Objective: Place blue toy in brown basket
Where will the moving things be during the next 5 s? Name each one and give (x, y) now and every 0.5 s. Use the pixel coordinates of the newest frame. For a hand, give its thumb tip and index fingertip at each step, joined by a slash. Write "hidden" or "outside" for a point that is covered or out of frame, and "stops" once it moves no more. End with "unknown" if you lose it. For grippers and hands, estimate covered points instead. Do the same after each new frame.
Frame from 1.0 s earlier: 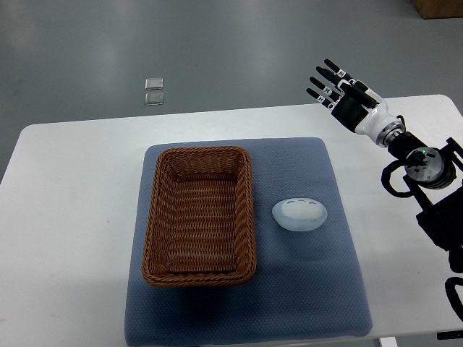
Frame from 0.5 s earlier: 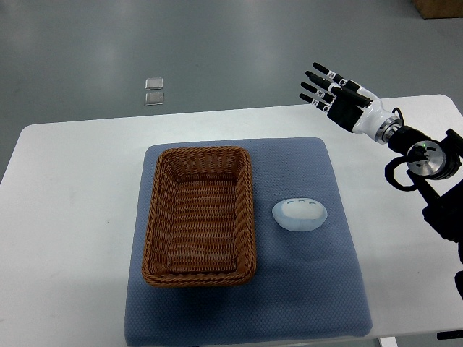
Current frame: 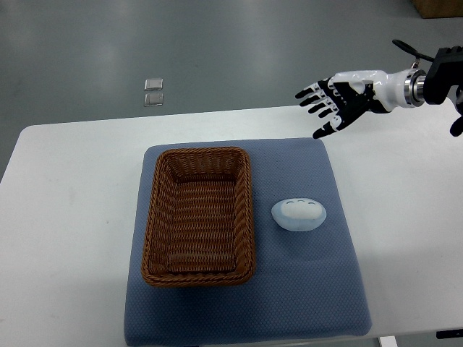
light blue oval plush toy: (300, 215) (300, 215) (300, 215) (301, 209) (303, 200) (289, 194) (215, 201) (195, 203) (208, 202) stops
black and white robot hand: (315, 136)/(297, 96) (315, 181)/(279, 144) (312, 209)/(276, 174) (310, 215)/(281, 183) (309, 207)/(288, 181) (294, 203)/(278, 180) (219, 208)/(202, 185) (201, 212)/(181, 188) (213, 211)/(188, 184) (218, 166)/(192, 126) (285, 89)/(273, 52)

